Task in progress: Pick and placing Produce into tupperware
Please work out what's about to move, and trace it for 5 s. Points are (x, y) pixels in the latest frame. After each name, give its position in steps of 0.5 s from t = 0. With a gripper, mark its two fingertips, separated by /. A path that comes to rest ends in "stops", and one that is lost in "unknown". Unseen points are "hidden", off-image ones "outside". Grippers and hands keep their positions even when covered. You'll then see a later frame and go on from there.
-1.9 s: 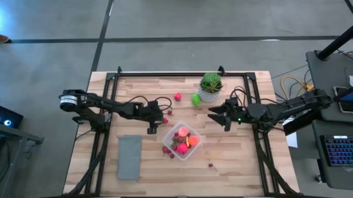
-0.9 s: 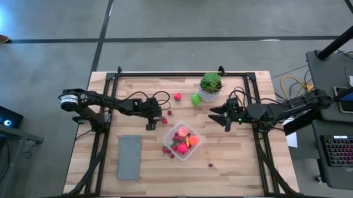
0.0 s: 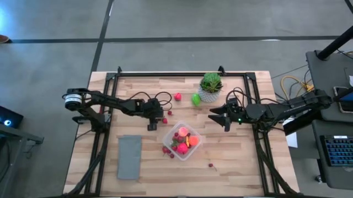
small red berry: hidden hidden (159, 121) (164, 132) hidden hidden hidden (170, 142) stops
robot's left gripper: (161, 114)/(161, 119) (157, 113)/(157, 116) (158, 119)/(158, 121) (171, 136)/(171, 139) (172, 139)/(173, 142) (172, 137)/(173, 144) (174, 132)/(175, 140) (172, 130)/(173, 138) (163, 130)/(163, 139) (159, 128)/(157, 137) (158, 127)/(156, 136)
robot's right gripper: (208, 116)/(210, 110) (208, 115)/(210, 110) (208, 118)/(209, 113) (209, 124)/(209, 119) (209, 125)/(209, 119) (209, 125)/(209, 119) (208, 120)/(209, 119) (214, 143)/(215, 140) (212, 160)/(216, 154) (209, 171)/(215, 165) (210, 170)/(215, 165)

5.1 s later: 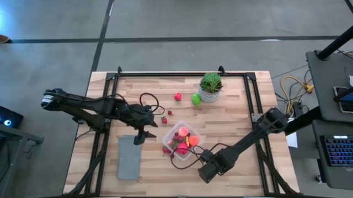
robot's left gripper: (158, 127)/(156, 136) (157, 127)/(156, 136) (157, 127)/(156, 136) (157, 127)/(156, 136) (157, 127)/(157, 136) (157, 127)/(157, 136) (157, 127)/(157, 136) (158, 126)/(157, 135) (158, 124)/(158, 133) (162, 122)/(162, 130) (165, 123)/(164, 131)
robot's right gripper: (209, 171)/(214, 166) (209, 168)/(214, 163) (210, 167)/(213, 163) (211, 166)/(213, 164) (210, 166)/(212, 165) (207, 165)/(208, 163) (200, 148)/(201, 147) (191, 140)/(193, 138) (185, 137)/(189, 132) (188, 127)/(192, 121) (203, 113)/(207, 107)

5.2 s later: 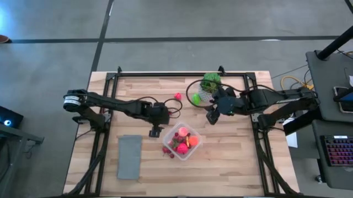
red strawberry: hidden (164, 120) (164, 120) (164, 122) (166, 118) (169, 123) (173, 134) hidden (172, 145) stops
robot's left gripper: (165, 119)/(164, 127) (165, 113)/(164, 121) (166, 116)/(164, 124) (166, 117)/(164, 125) (166, 118)/(165, 123) (169, 114)/(169, 118) (172, 140)/(172, 144) (171, 136)/(174, 143) (173, 137)/(176, 145) (163, 136)/(166, 144) (154, 122)/(159, 129)
robot's right gripper: (205, 107)/(209, 102) (205, 104)/(210, 99) (206, 104)/(211, 99) (206, 105)/(211, 100) (206, 105)/(211, 100) (206, 106)/(211, 101) (207, 116)/(211, 110) (209, 124)/(212, 117) (206, 121)/(208, 114) (197, 99)/(198, 92) (200, 93)/(200, 86)

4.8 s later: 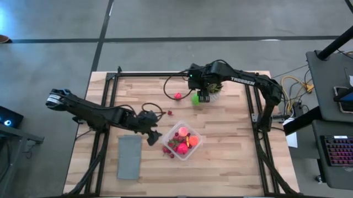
robot's left gripper: (158, 127)/(162, 135) (150, 119)/(155, 126) stops
robot's right gripper: (200, 92)/(199, 85) (198, 96)/(197, 89) (197, 97)/(196, 91) (197, 99)/(195, 92) (190, 93)/(189, 86) (192, 94)/(192, 88) (195, 96)/(193, 90) (194, 99)/(192, 93) (195, 99)/(193, 93) stops

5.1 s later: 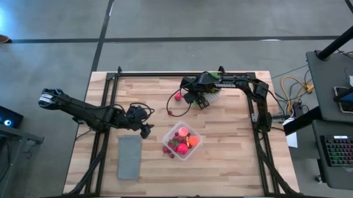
green toy fruit: (197, 100) hidden hidden (198, 100) (198, 101) (199, 102) (200, 104) (199, 108) (199, 109) (199, 109) hidden
robot's left gripper: (149, 118)/(154, 125) (149, 118)/(154, 125) (149, 117)/(154, 124) (149, 116)/(154, 123) (149, 116)/(155, 123) (149, 116)/(155, 123) (149, 116)/(155, 123) (149, 116)/(155, 123) (149, 116)/(155, 123) (148, 114)/(154, 121) (144, 110)/(149, 118)
robot's right gripper: (197, 100)/(194, 95) (196, 105)/(194, 99) (192, 90)/(192, 85) (193, 90)/(193, 90) (192, 88)/(192, 88) (194, 93)/(194, 93) (197, 100)/(197, 100) (193, 104)/(193, 104) (188, 94)/(189, 90) (200, 102)/(207, 96) (198, 112)/(207, 113)

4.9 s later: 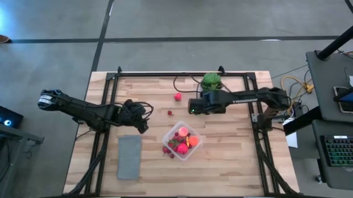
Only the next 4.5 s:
robot's right gripper: (199, 110)/(208, 110) (196, 113)/(205, 114) (196, 108)/(204, 109) (197, 110)/(207, 111) (199, 108)/(210, 108) (198, 109)/(208, 109) (199, 109)/(207, 109) (199, 109)/(207, 110) (189, 118)/(197, 117) (184, 141)/(192, 137)

